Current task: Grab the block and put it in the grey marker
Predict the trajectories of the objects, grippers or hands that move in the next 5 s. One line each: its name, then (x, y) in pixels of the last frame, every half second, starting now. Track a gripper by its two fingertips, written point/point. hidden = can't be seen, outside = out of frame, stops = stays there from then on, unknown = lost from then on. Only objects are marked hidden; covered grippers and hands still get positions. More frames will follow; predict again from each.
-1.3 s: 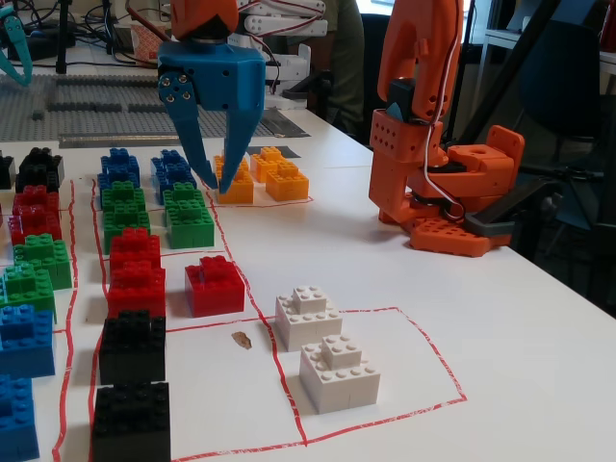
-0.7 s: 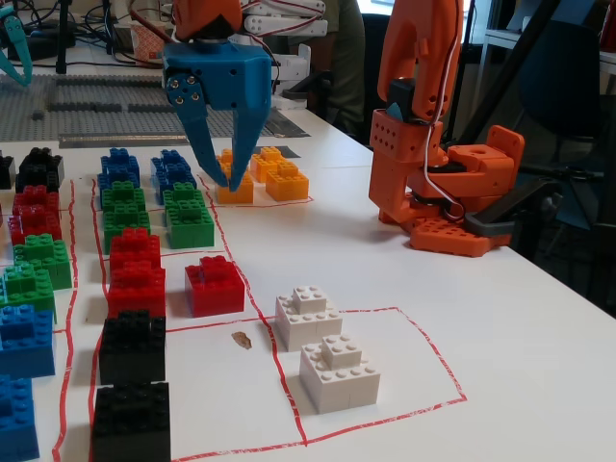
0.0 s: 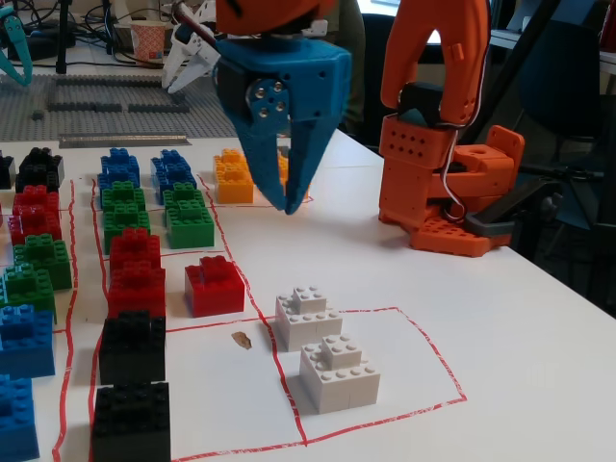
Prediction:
white block: (339, 374) (339, 374) (339, 374) (339, 374) (339, 374) (339, 374) (351, 377) (373, 319) (260, 195) (250, 153) (245, 119)
gripper: (289, 214)/(289, 214) (372, 227)/(372, 227) (432, 273)/(384, 282) (419, 322)/(349, 344) (382, 349)/(312, 371) (364, 356)/(296, 377) (365, 361)/(330, 373) (377, 312)/(345, 325) (275, 204)/(242, 209) (242, 152)/(215, 153) (263, 128)/(241, 127)

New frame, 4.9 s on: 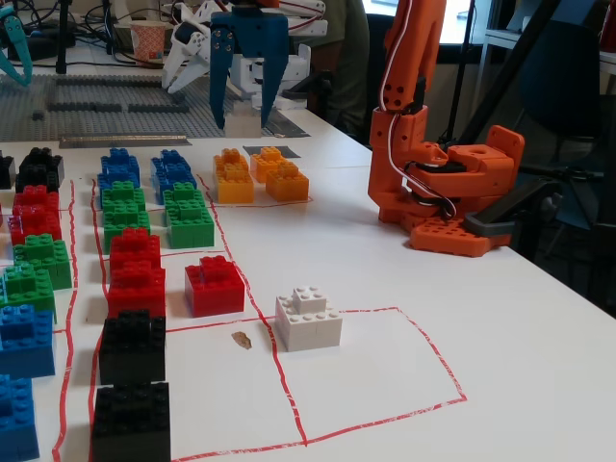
white block: (243, 118) (255, 120) (264, 124) (265, 137) stops
gripper: (258, 129)/(234, 128) (272, 126)/(251, 125) (279, 128)/(260, 126) (280, 142)/(262, 141) (289, 141)/(246, 141) (286, 103)/(256, 102) (249, 111)/(246, 111) (241, 165)/(240, 165) (233, 177)/(232, 177) (240, 185)/(239, 185) (242, 184)/(241, 184)

